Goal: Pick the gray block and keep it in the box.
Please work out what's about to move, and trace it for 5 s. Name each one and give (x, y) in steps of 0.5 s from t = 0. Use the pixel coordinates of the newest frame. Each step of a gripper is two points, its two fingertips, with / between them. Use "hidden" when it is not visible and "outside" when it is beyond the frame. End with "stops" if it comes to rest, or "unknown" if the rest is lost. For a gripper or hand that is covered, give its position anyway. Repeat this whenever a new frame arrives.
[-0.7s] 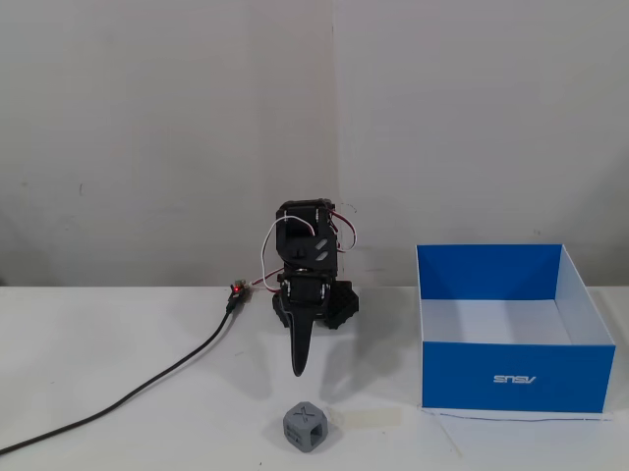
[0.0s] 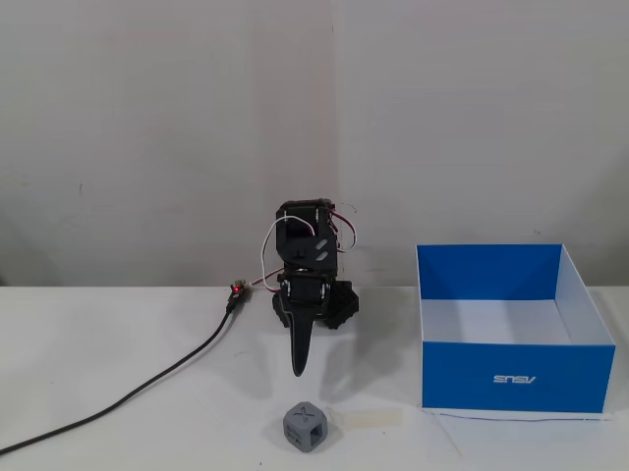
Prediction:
gray block: (306, 427) (306, 427) (306, 427) (306, 427) (306, 427) (306, 427) (306, 427) (303, 427) (300, 427) (300, 424) (364, 359)
gripper: (303, 376)/(303, 376) (303, 376)/(303, 376) (303, 376)/(303, 376) (296, 379)/(296, 379) (299, 365)/(299, 365) (283, 373)/(284, 374) (291, 397)/(303, 404) (295, 411)/(312, 421) (294, 425)/(311, 437) (290, 426)/(299, 434) (332, 387)/(344, 391)

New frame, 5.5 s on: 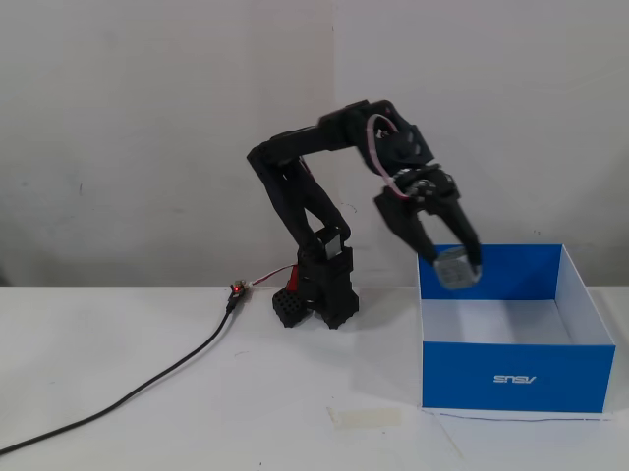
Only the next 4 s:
gray block: (457, 268) (459, 343) (450, 355) stops
gripper: (453, 277)/(466, 272) (460, 283)/(496, 274) (381, 329)/(381, 329) (284, 372)/(284, 372) (286, 373)/(286, 373) stops

